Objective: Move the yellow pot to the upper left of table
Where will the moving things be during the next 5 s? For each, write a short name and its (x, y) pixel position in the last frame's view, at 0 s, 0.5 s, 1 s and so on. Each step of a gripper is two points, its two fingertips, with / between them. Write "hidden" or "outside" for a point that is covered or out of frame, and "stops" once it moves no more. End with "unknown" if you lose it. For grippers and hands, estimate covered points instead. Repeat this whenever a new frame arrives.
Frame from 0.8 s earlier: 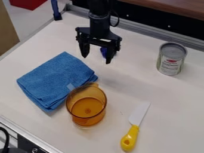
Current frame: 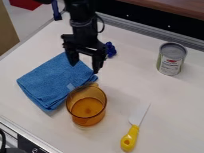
translucent yellow pot: (87, 106) (87, 106) (92, 111) (93, 110) (95, 111) (96, 111) (99, 87) (97, 57) (81, 41) (73, 38) (73, 39)
black robot gripper: (73, 66)/(96, 73) (63, 90)/(82, 102) (63, 104)/(81, 119) (64, 107)/(83, 120) (73, 110)/(83, 117) (77, 111)/(82, 113) (79, 94)/(84, 94) (79, 72)/(84, 70) (68, 56)/(73, 54) (62, 51)/(67, 49) (61, 51)/(66, 47)

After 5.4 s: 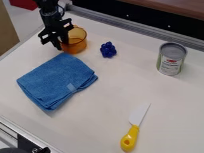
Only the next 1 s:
black robot gripper: (60, 50)/(66, 45) (56, 56)/(74, 47) (59, 61)/(82, 57)

